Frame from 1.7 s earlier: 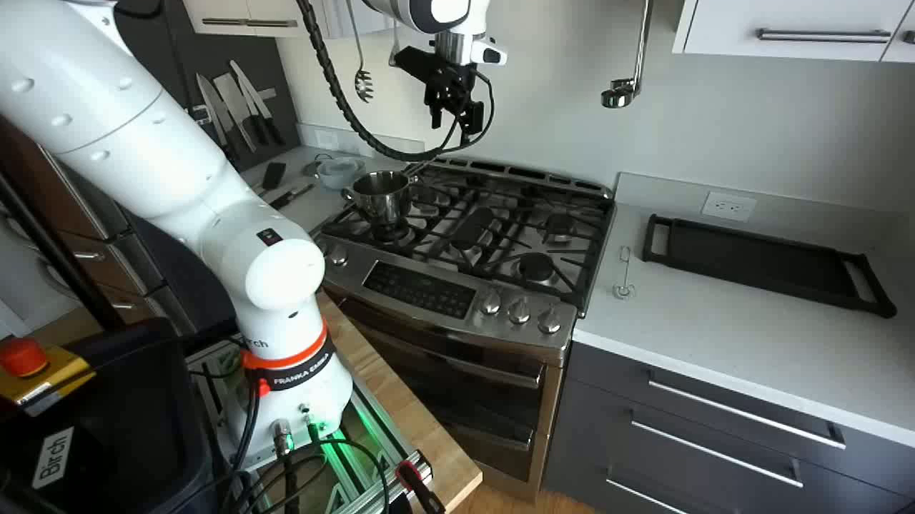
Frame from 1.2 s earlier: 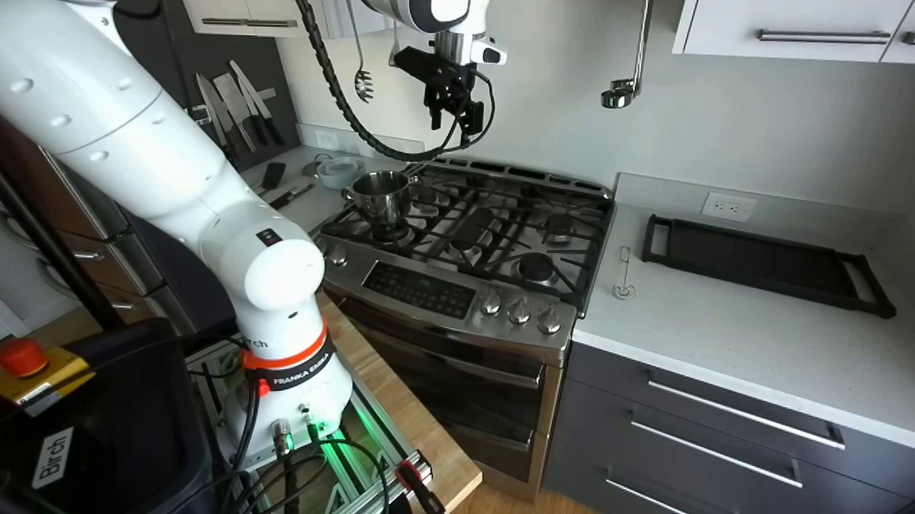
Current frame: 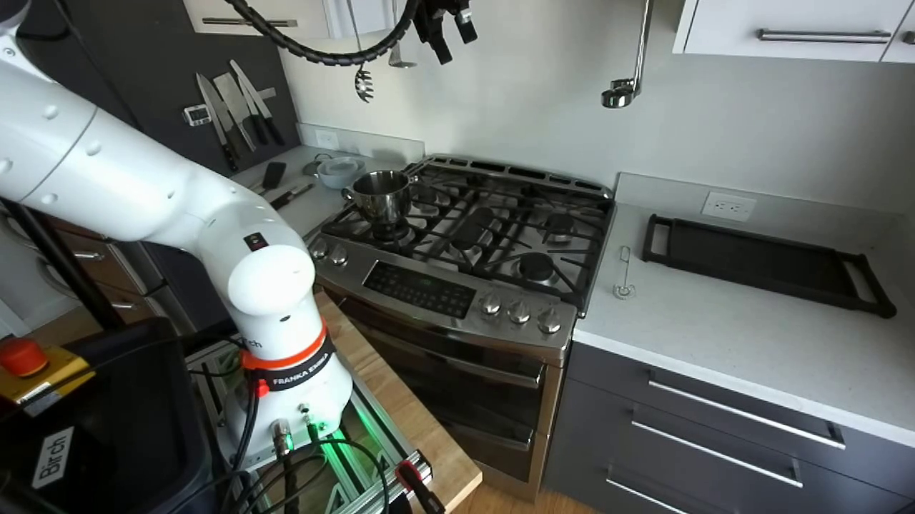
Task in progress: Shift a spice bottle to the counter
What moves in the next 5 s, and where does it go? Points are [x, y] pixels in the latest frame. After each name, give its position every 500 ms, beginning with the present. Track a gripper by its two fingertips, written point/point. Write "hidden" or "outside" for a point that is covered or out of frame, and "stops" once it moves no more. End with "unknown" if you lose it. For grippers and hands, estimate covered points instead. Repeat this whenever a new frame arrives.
gripper: [476, 42]/[453, 63] [480, 44]/[457, 66] outside outside outside outside outside outside outside outside outside

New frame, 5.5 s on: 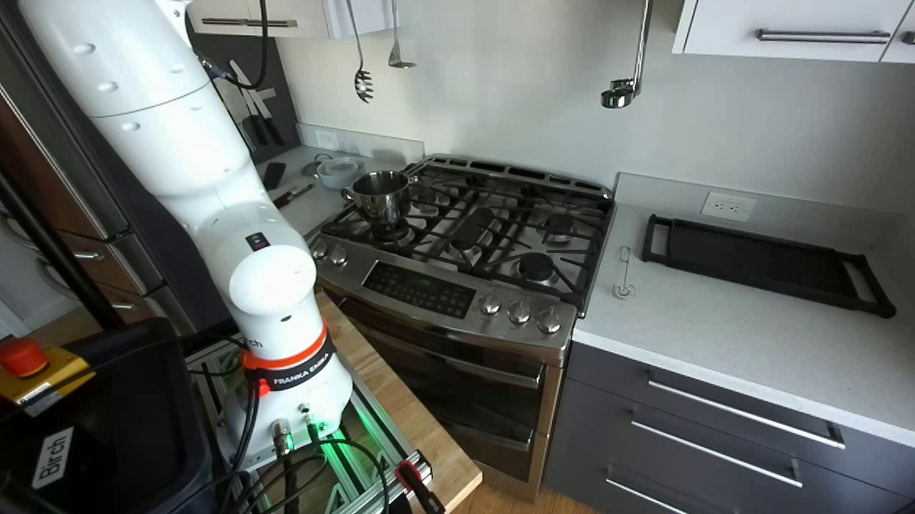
stainless steel spice bottle: hidden hidden hidden hidden hidden hidden hidden hidden hidden [692, 24] [692, 48]
gripper: outside outside outside outside outside outside outside outside outside outside [712, 57]/[699, 51]

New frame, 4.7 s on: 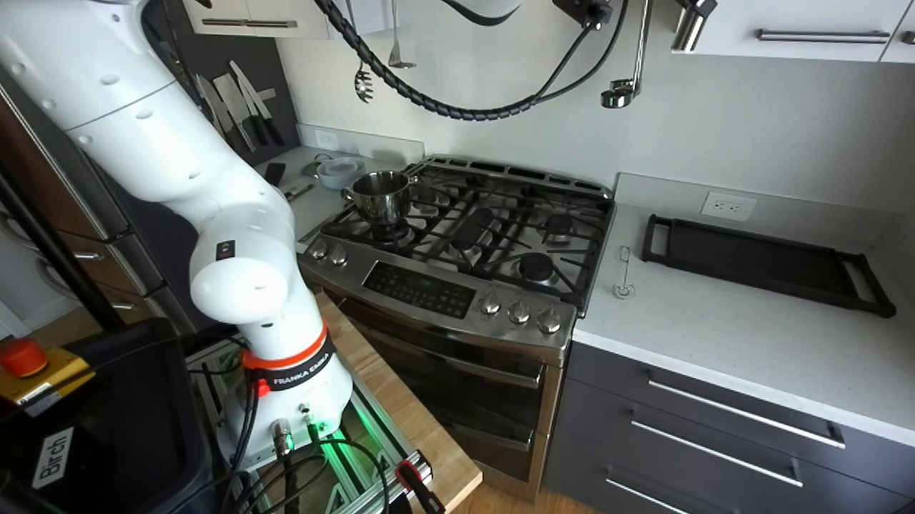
stainless steel spice bottle: [692, 24] [692, 68] [709, 126] [725, 172] [736, 203] [735, 213] [736, 234] [734, 259] [726, 274] stops
gripper: [712, 13]/[698, 9] [711, 59]/[699, 52] [718, 110]/[707, 102] [748, 175]/[740, 166] [752, 206]/[745, 196] [749, 217]/[741, 207] [755, 235]/[749, 225] [748, 260]/[745, 250] [737, 274]/[734, 265] stops

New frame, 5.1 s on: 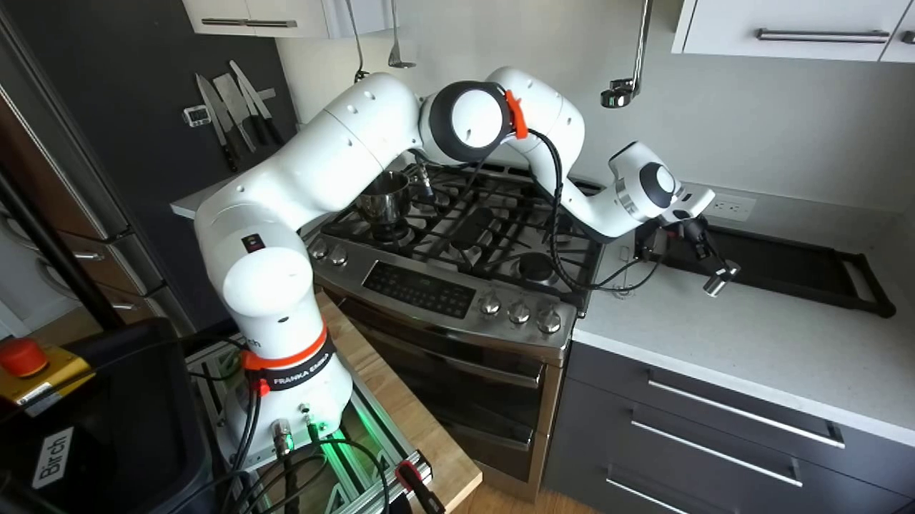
stainless steel spice bottle: [721, 278] [704, 279] [695, 283] stops
gripper: [732, 278]/[729, 270] [714, 279]/[712, 272] [703, 283]/[702, 275] [698, 285]/[696, 270] [713, 276]/[710, 257] [716, 265]/[712, 245] [708, 262]/[696, 245] [704, 258]/[686, 244] [687, 254]/[666, 241] [676, 236]/[653, 228] [665, 207]/[641, 204]

